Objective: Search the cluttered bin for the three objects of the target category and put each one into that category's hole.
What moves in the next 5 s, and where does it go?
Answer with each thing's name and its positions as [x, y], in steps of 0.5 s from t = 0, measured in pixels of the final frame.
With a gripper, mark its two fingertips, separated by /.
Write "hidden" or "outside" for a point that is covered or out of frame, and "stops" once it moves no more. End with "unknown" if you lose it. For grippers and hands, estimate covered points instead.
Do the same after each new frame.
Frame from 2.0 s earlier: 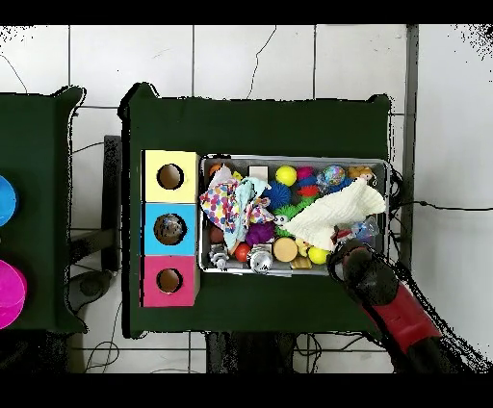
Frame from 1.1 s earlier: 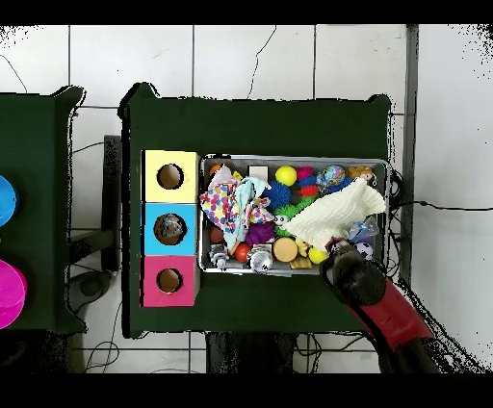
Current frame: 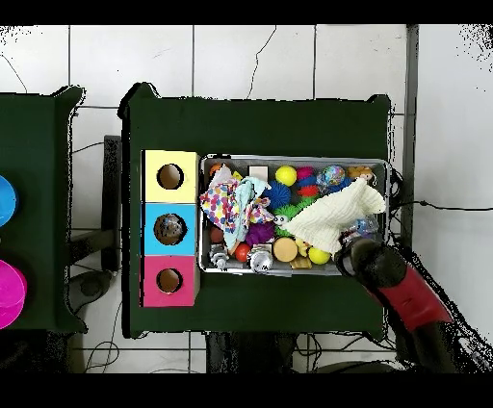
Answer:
gripper: [348, 238]/[355, 251] [350, 234]/[358, 246] [355, 232]/[363, 244] [363, 229]/[370, 242] [372, 231]/[379, 244] [390, 224]/[396, 237] [389, 218]/[395, 231] [377, 212]/[384, 225] [376, 212]/[382, 225] [376, 215]/[382, 228] [374, 220]/[380, 232]

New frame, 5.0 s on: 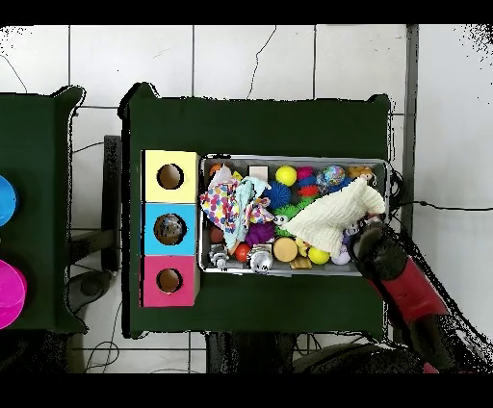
gripper: [374, 219]/[380, 232] [376, 223]/[381, 235] [374, 224]/[380, 237] [377, 226]/[383, 239] [378, 229]/[383, 242] [375, 232]/[379, 245] [367, 230]/[371, 244] [369, 230]/[373, 243] [370, 224]/[373, 237] [369, 221]/[372, 234] [369, 223]/[372, 231]

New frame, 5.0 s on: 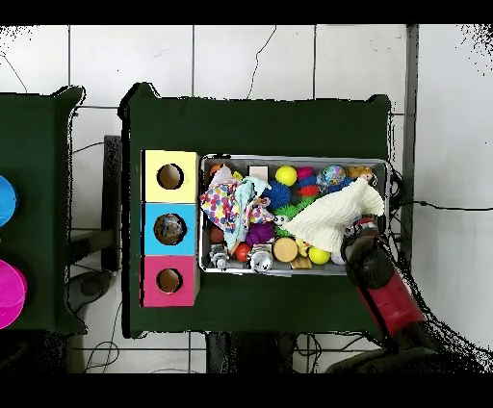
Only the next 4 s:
crumpled clear plastic bottle: [358, 229] [357, 229] [356, 230] [355, 231] [355, 232] [355, 230] [341, 234] [325, 237] [320, 237]
gripper: [369, 223]/[372, 232] [369, 222]/[372, 230] [364, 221]/[367, 230] [359, 230]/[362, 239] [359, 230]/[361, 239] [361, 223]/[363, 232] [341, 225]/[344, 234] [329, 224]/[333, 234] [336, 227]/[339, 237]

